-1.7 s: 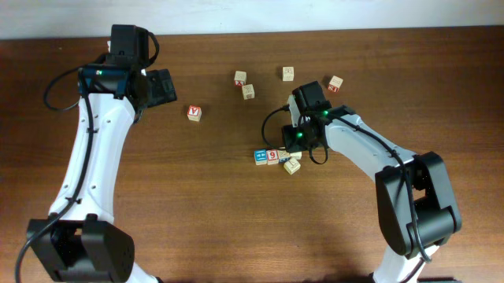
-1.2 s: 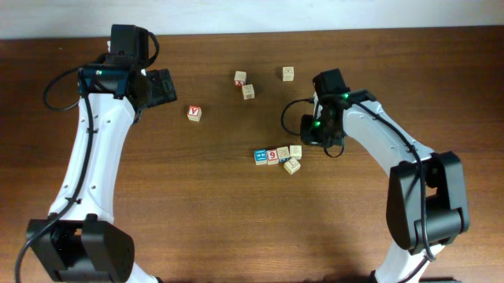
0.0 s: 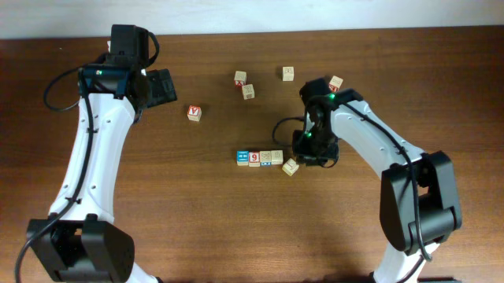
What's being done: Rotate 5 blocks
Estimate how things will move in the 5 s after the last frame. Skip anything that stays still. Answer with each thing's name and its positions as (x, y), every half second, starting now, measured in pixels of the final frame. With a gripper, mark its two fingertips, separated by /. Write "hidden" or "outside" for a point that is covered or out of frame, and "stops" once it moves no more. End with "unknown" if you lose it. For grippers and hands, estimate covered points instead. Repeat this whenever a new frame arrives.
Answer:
wooden block with yellow side: (291, 167) hidden hidden (291, 159) (290, 158) (288, 157) stops
robot's right gripper: (298, 163)/(305, 164) (290, 173)/(296, 173) (290, 165)/(296, 164) (306, 156)/(311, 156) (300, 156)/(305, 157) (297, 151)/(301, 152) (294, 150)/(302, 150) (287, 137)/(290, 137) (286, 145)/(288, 145) (283, 141)/(289, 141) (337, 95)/(360, 100)

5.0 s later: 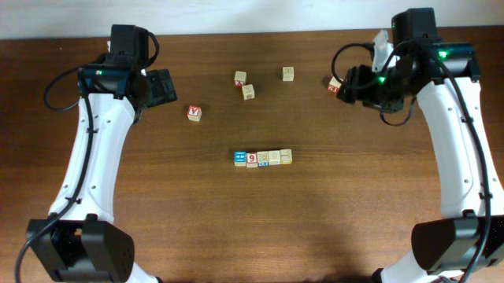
robot's left gripper: (124, 100)/(165, 89) (124, 100)/(165, 89) (156, 93)/(173, 88) (211, 120)/(211, 120) (238, 131)/(238, 131) (240, 141)/(240, 141) (240, 148)/(240, 148) (240, 149)/(240, 149) (242, 150)/(242, 150) (196, 134)/(196, 134) (215, 153)/(215, 153)
robot's right gripper: (337, 95)/(360, 100) (335, 104)/(364, 105) (325, 111)/(353, 113) (306, 118)/(321, 118) (308, 139)/(324, 141) (308, 139)/(324, 141) (308, 139)/(324, 141) (308, 139)/(324, 141) (308, 139)/(324, 141) (302, 145)/(317, 147) (305, 143)/(311, 143)

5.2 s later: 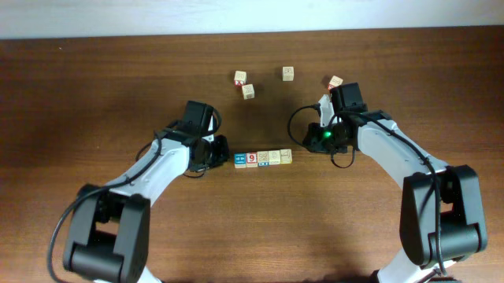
robot's left gripper: (222, 156)/(222, 156) (227, 158)/(227, 158) (232, 157)/(232, 157) (232, 156)/(232, 156) (232, 156)/(232, 156) (230, 156)/(230, 156) stops
robot's right gripper: (304, 144)/(310, 145) (303, 142)/(309, 143) (302, 142)/(308, 142) (304, 149)/(304, 149) (296, 153)/(296, 153) (291, 157)/(291, 157) stops

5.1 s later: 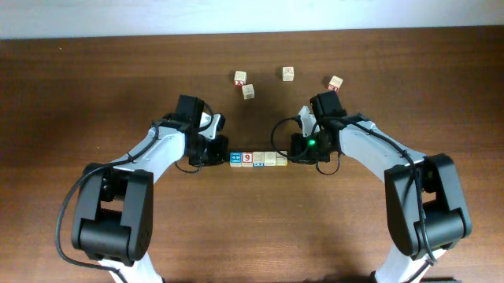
block with red 9: (247, 159) (249, 159) (248, 159) (247, 159) (245, 158) (241, 158) (237, 157) (243, 160) (247, 161) stops
wooden block with blue side: (259, 159) (260, 159) (259, 159) (258, 158) (256, 157) (252, 157) (248, 156) (254, 160) (257, 162) (259, 160) (258, 157)
plain wooden block: (270, 159) (271, 159) (271, 159) (270, 158) (267, 157) (263, 156) (259, 155) (258, 156) (261, 159) (269, 157) (269, 153)
wooden block with yellow side: (282, 158) (283, 158) (283, 158) (281, 157) (279, 156) (275, 155) (271, 154) (265, 153) (264, 155) (280, 156) (281, 151)
robot's right gripper: (289, 158)/(289, 158) (295, 157)/(296, 158) (290, 158)/(290, 158) (289, 157)/(289, 157) (287, 157)/(287, 157) (284, 152)/(285, 152) (278, 153)/(278, 153) (268, 152)/(268, 152) (268, 153)/(268, 153) (289, 156)/(289, 156) (288, 157)/(295, 158)

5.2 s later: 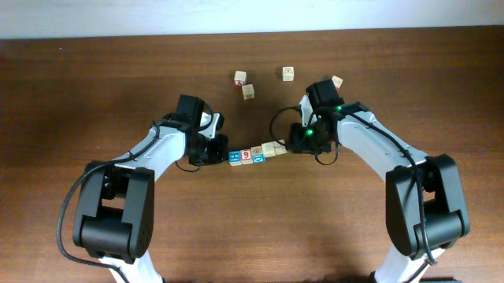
wooden block with yellow side: (280, 147) (291, 159) (291, 159) (285, 157) (284, 157) (283, 157) stops
robot's right gripper: (288, 147)/(296, 147) (296, 152)/(299, 152) (305, 158)/(305, 158) (295, 154)/(295, 154) (291, 154)/(291, 154) (291, 158)/(291, 158) (290, 158)/(290, 158) (288, 158)/(289, 158) stops

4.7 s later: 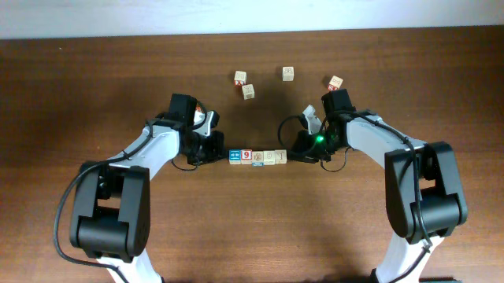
blue-faced wooden block: (235, 157) (233, 156) (229, 155) (225, 154) (222, 154) (221, 155) (220, 155) hidden hidden hidden hidden
block with red 9: (247, 156) (244, 156) (240, 155) (236, 154) (231, 152) (228, 152) (225, 152) (230, 156) stops
wooden block with blue side: (257, 159) (256, 158) (251, 156) (247, 154) (241, 152) (236, 150) (232, 149) (230, 152) stops
plain wooden block: (269, 157) (267, 157) (262, 155) (258, 153) (251, 149) (244, 146) (237, 144) (231, 147) stops
wooden block with yellow side: (280, 156) (279, 156) (274, 153) (270, 151) (262, 146) (253, 143) (243, 139) (232, 141) stops
robot's left gripper: (227, 154)/(227, 154) (225, 154)/(225, 154) (221, 153)/(221, 153) (220, 153)/(220, 153) (215, 153)/(215, 153) (214, 153)/(214, 153) (213, 154)/(213, 154) (222, 152)/(222, 152) (223, 154)/(223, 154) (206, 152)/(206, 152) (195, 149)/(199, 149)
robot's right gripper: (288, 157)/(288, 157) (286, 156)/(286, 156) (281, 155)/(281, 155) (278, 153)/(278, 153) (267, 143)/(267, 143) (259, 140)/(259, 140) (246, 139)/(246, 139) (232, 143)/(232, 143) (232, 137)/(232, 137) stops

